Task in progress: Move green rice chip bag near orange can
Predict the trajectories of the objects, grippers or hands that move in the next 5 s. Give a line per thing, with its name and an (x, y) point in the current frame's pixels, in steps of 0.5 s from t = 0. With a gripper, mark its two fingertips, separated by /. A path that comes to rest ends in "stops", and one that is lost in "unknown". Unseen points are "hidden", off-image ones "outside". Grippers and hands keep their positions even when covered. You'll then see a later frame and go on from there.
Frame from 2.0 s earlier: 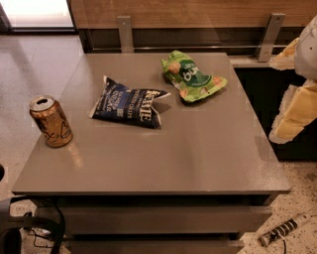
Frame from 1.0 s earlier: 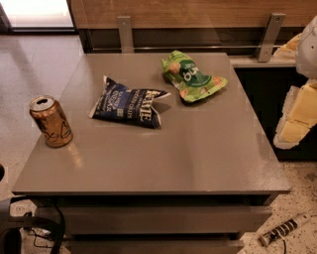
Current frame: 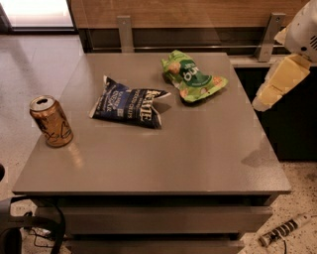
robot gripper: (258, 106)/(277, 38) (237, 93)/(257, 48) (215, 80)/(237, 59) (207, 67)/(227, 52) (197, 69)/(216, 57) (185, 73)/(203, 64) (177, 82)/(197, 72) (178, 82)/(192, 74) (178, 83)/(187, 77) (179, 83)/(184, 78) (179, 82)/(184, 78)

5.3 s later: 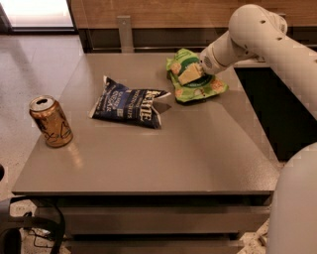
green rice chip bag: (194, 77) (197, 75) (204, 69) (219, 55) (228, 53) (227, 60) (207, 76) (184, 93) (159, 104) (139, 119) (123, 133)
robot gripper: (180, 82)/(184, 77) (182, 80)/(186, 75) (188, 74)/(192, 69) (201, 59)/(206, 54) (210, 58)/(214, 51) (210, 66)/(214, 59) (192, 83)/(196, 75) (172, 100)/(175, 91) (148, 112)/(151, 103) (126, 126)/(129, 118) (108, 141)/(112, 132)

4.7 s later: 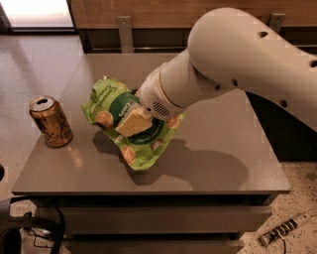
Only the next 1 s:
green rice chip bag: (132, 124) (123, 132) (122, 131)
robot gripper: (118, 131)/(122, 123) (108, 141)/(112, 132) (107, 139)/(111, 131)

